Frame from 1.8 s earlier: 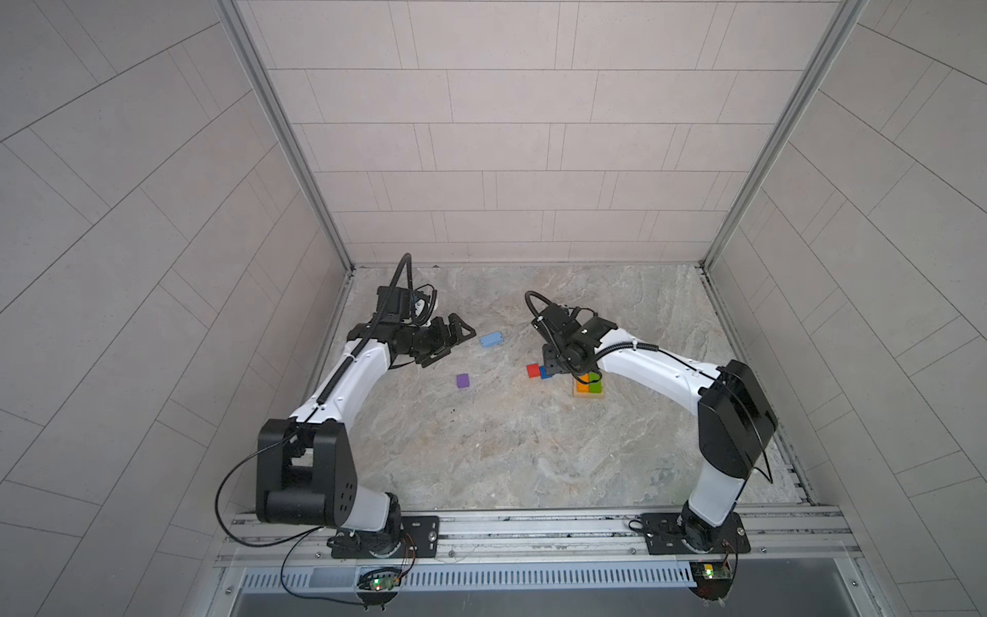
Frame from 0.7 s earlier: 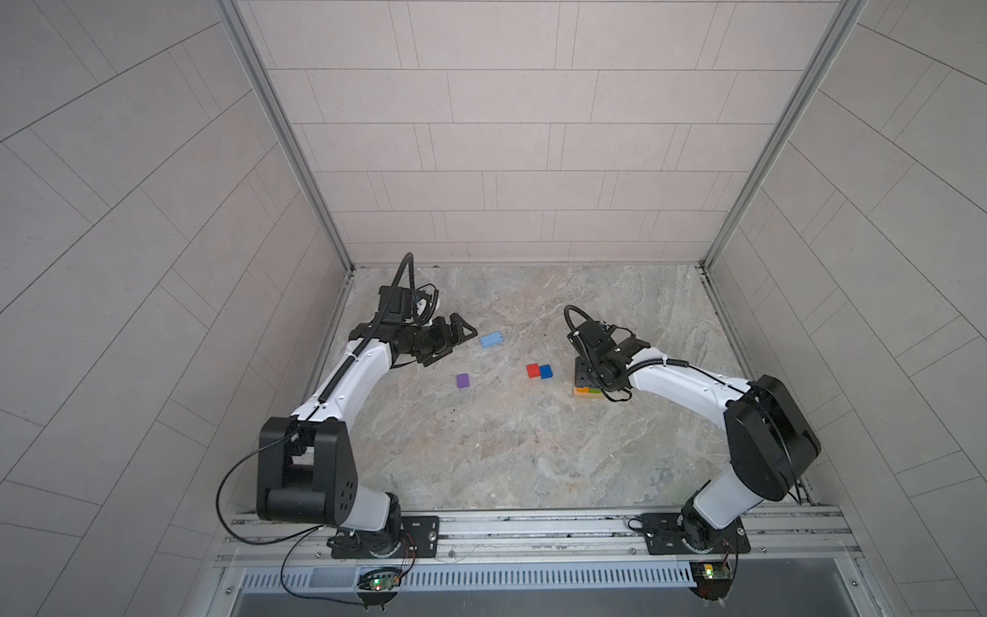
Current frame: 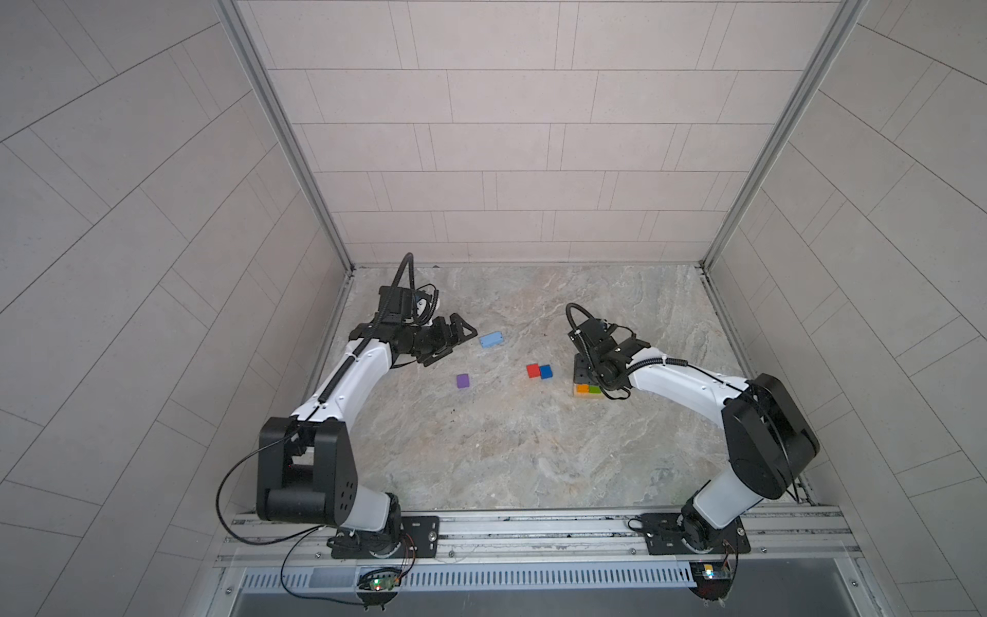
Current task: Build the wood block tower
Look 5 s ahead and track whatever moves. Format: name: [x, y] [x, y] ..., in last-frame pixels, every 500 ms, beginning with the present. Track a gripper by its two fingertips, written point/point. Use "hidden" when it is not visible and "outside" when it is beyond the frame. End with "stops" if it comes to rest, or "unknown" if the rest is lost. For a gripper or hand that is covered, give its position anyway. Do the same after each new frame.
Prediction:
right gripper: [577, 376]/[601, 376] [577, 378]/[601, 378] [577, 378]/[601, 378] [577, 378]/[601, 378] [577, 378]/[601, 378] [574, 378]/[604, 378] [570, 377]/[608, 377] [564, 368]/[602, 368] [537, 350]/[574, 347] [499, 344]/[535, 339] [481, 344]/[516, 336]

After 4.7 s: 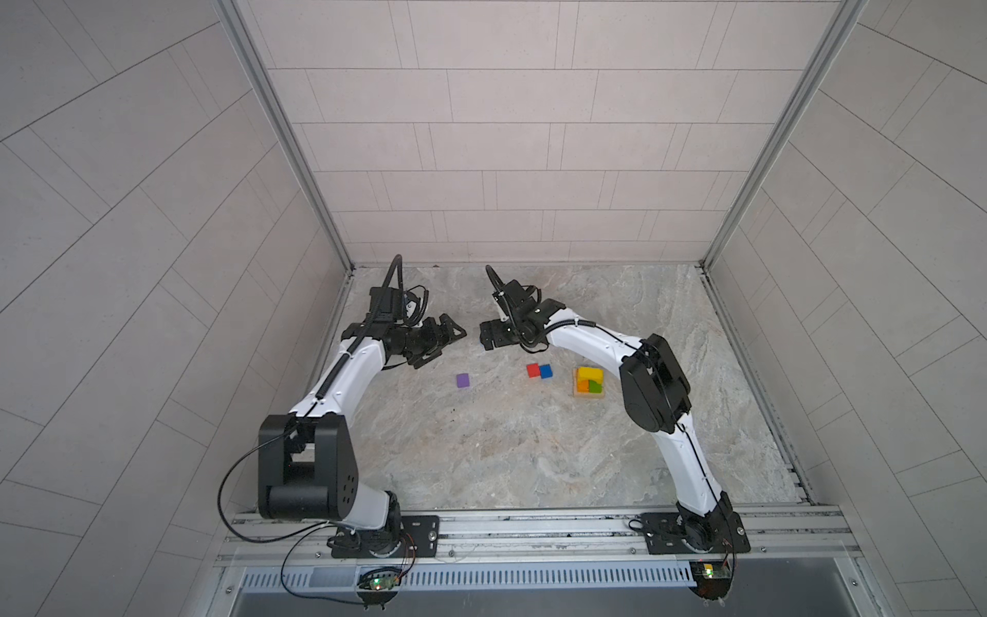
right gripper: [483, 342]/[518, 336] [480, 345]/[514, 336] [477, 347]/[509, 335] [481, 346]/[503, 336] [497, 336]/[520, 329] [528, 342]/[552, 337] [563, 358]/[587, 357] [576, 368]/[600, 368] stops

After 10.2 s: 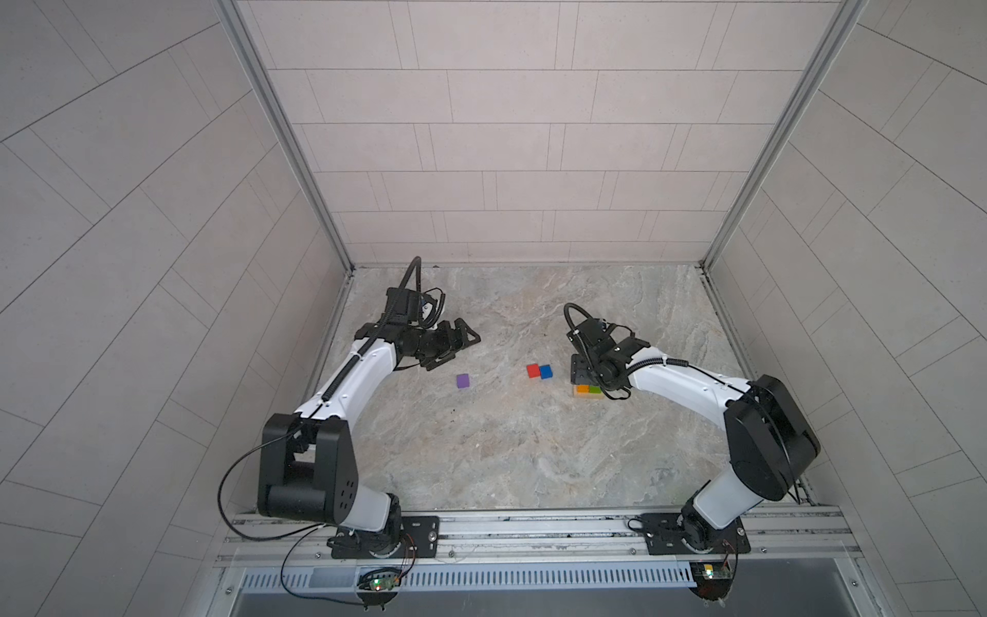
right gripper: [574, 375]/[608, 375] [572, 365]/[608, 365] [556, 360]/[589, 355] [541, 363]/[570, 354] [536, 371]/[561, 361] [535, 375]/[559, 364] [535, 375]/[557, 365] [538, 373]/[552, 367] [539, 371]/[552, 365] [543, 357]/[557, 353] [561, 346]/[575, 344]

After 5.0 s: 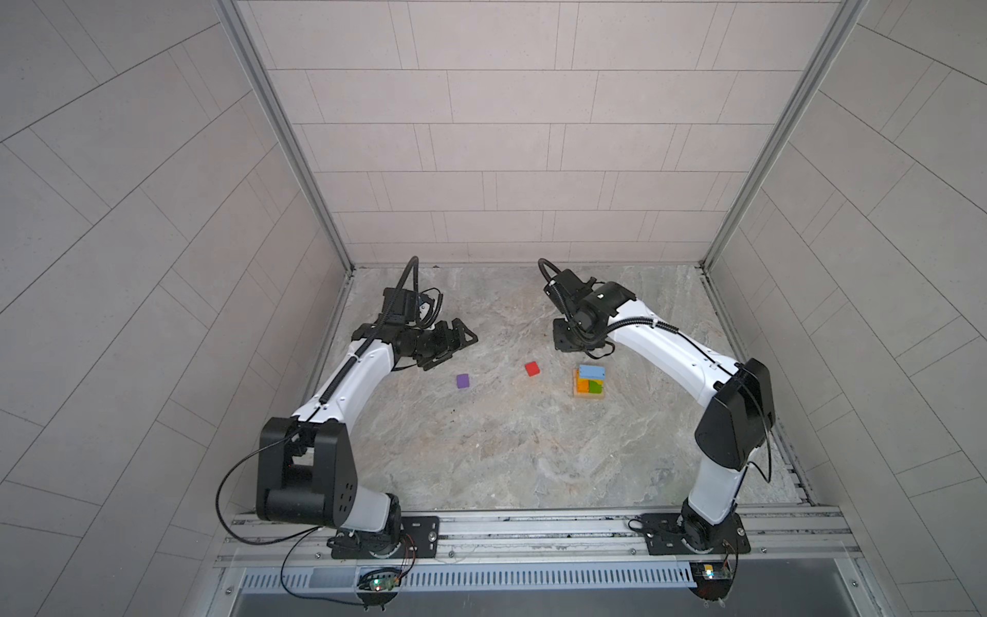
right gripper: [561, 346]/[575, 344] [572, 354]/[586, 353] [583, 362]/[597, 362] [583, 365]/[597, 365] [583, 367]/[597, 367] [584, 367]/[598, 367] [585, 368]/[598, 368] [585, 369]/[598, 369] [582, 367]/[600, 367] [579, 363]/[604, 363] [562, 364]/[588, 362]

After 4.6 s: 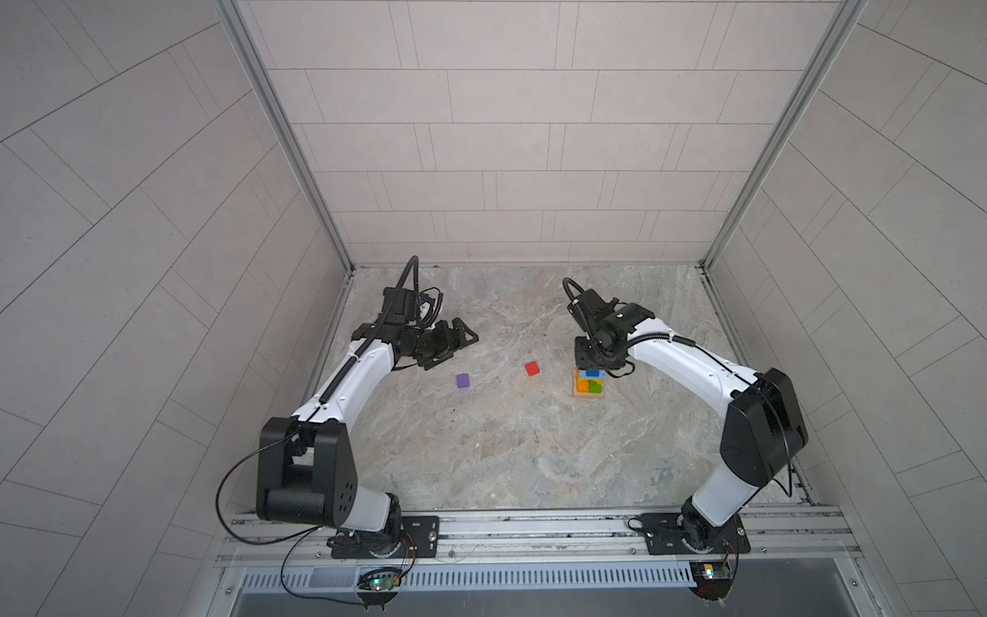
right gripper: [578, 362]/[605, 362] [558, 364]/[584, 361] [539, 366]/[564, 360] [522, 368]/[547, 360] [521, 372]/[544, 364] [522, 371]/[542, 364] [529, 358]/[543, 354] [545, 342]/[559, 340] [565, 351]/[579, 350] [577, 360]/[590, 360] [582, 364]/[596, 364]

